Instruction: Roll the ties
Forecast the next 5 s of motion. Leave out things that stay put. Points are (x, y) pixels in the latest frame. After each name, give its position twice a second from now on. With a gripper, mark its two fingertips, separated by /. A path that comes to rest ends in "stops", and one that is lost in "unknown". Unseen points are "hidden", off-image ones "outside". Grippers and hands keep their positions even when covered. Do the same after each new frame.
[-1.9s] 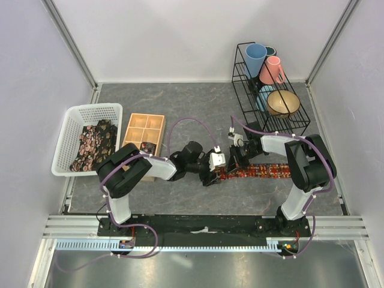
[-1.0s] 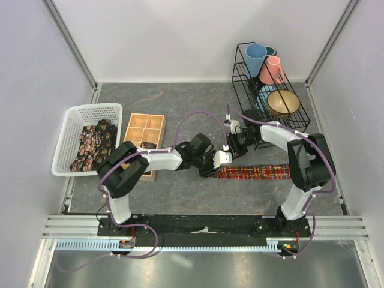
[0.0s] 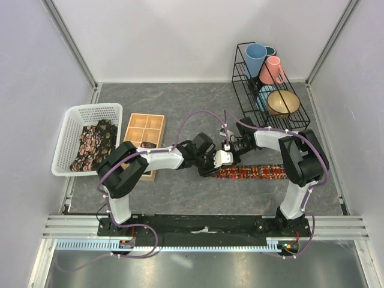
red patterned tie: (255, 172) (254, 172) (253, 172) (252, 170) (251, 168) (250, 167) stops
robot's left gripper: (214, 169)/(215, 175) (208, 166)/(210, 184) (218, 163)/(218, 178) (216, 168)/(216, 174) (210, 169)/(210, 175) (209, 169)/(210, 175) (209, 167)/(211, 178) (214, 160)/(216, 176) (217, 167)/(217, 172) (212, 167)/(213, 173) (209, 167)/(211, 172)
robot's right gripper: (217, 170)/(217, 170) (222, 174)/(222, 174) (223, 174)/(223, 174) (219, 172)/(219, 172) (217, 164)/(224, 165) (212, 169)/(215, 169) (217, 170)/(217, 170) (221, 171)/(221, 171) (221, 170)/(221, 170) (218, 166)/(222, 167) (224, 163)/(227, 163)

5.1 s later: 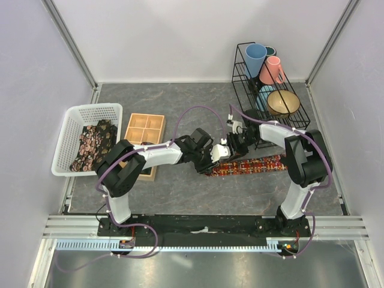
robot's left gripper: (210, 166)/(211, 172) (209, 164)/(210, 170) (207, 161)/(208, 167) (205, 162)/(206, 168) (205, 163)/(206, 169) (204, 161)/(207, 171) (203, 156)/(206, 172) (211, 162)/(212, 173) (210, 165)/(210, 169) stops
robot's right gripper: (225, 160)/(227, 160) (225, 166)/(227, 166) (224, 167)/(226, 167) (215, 159)/(220, 160) (208, 163)/(212, 165) (211, 165)/(211, 165) (215, 167)/(215, 167) (215, 167)/(215, 167) (217, 163)/(221, 163) (211, 162)/(216, 163) (213, 163)/(213, 163)

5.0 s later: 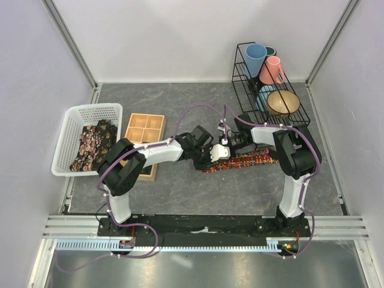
robot's left gripper: (209, 164)/(209, 169) (209, 157)/(211, 172) (213, 162)/(214, 167) (211, 162)/(211, 168) (209, 163)/(210, 168) (209, 163)/(210, 168) (205, 158)/(208, 174) (209, 147)/(213, 165) (209, 154)/(213, 172) (212, 159)/(215, 171) (213, 161)/(215, 172)
robot's right gripper: (213, 163)/(213, 163) (217, 164)/(217, 164) (217, 163)/(218, 163) (215, 159)/(220, 161) (215, 159)/(221, 162) (212, 161)/(214, 162) (218, 164)/(218, 164) (218, 164)/(218, 164) (216, 166)/(216, 166) stops

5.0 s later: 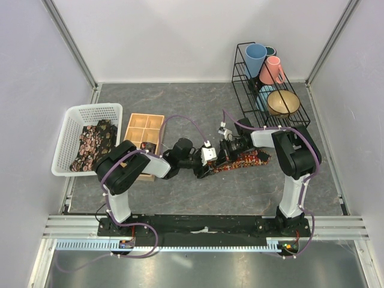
red patterned tie: (238, 161) (239, 161) (239, 161) (238, 161) (238, 161) (238, 162) (236, 162) (229, 165) (227, 165) stops
robot's left gripper: (213, 160)/(215, 172) (214, 164)/(215, 170) (214, 164)/(215, 171) (213, 164)/(215, 173) (214, 164)/(216, 172) (215, 163)/(217, 170) (209, 165)/(211, 172) (201, 167)/(201, 174) (200, 163)/(201, 170) stops
robot's right gripper: (215, 167)/(215, 167) (214, 166)/(216, 167) (218, 168)/(218, 168) (217, 169)/(217, 169) (217, 169)/(217, 169) (217, 168)/(217, 168) (212, 169)/(213, 169) (215, 163)/(217, 164) (216, 165)/(218, 165) (215, 165)/(217, 165) (205, 157)/(208, 160)

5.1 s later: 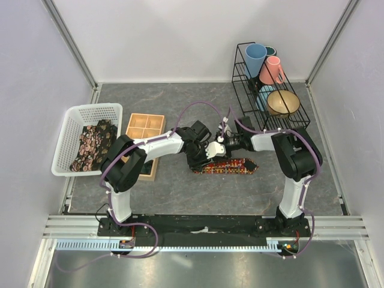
robot's left gripper: (199, 164)/(200, 171) (199, 165)/(200, 171) (198, 165)/(199, 171) (199, 164)/(201, 174) (202, 164)/(204, 174) (207, 162)/(209, 172) (207, 162)/(209, 172) (207, 163)/(209, 170) stops
robot's right gripper: (204, 157)/(208, 160) (200, 161)/(203, 165) (202, 164)/(202, 164) (205, 166)/(205, 166) (209, 166)/(209, 166) (212, 167)/(212, 167) (212, 167)/(212, 167) (212, 166)/(212, 166) (217, 161)/(217, 161) (219, 164)/(219, 164) (219, 164)/(219, 164)

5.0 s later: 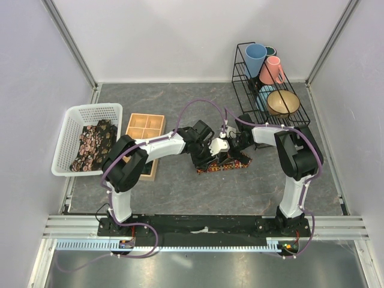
robot's right gripper: (219, 164)/(219, 164) (210, 159)/(215, 161) (204, 160)/(209, 164) (207, 163)/(207, 163) (210, 165)/(210, 165) (214, 165)/(214, 165) (215, 165)/(215, 165) (215, 164)/(215, 164) (219, 158)/(222, 159) (210, 160)/(214, 162) (212, 162)/(212, 162)

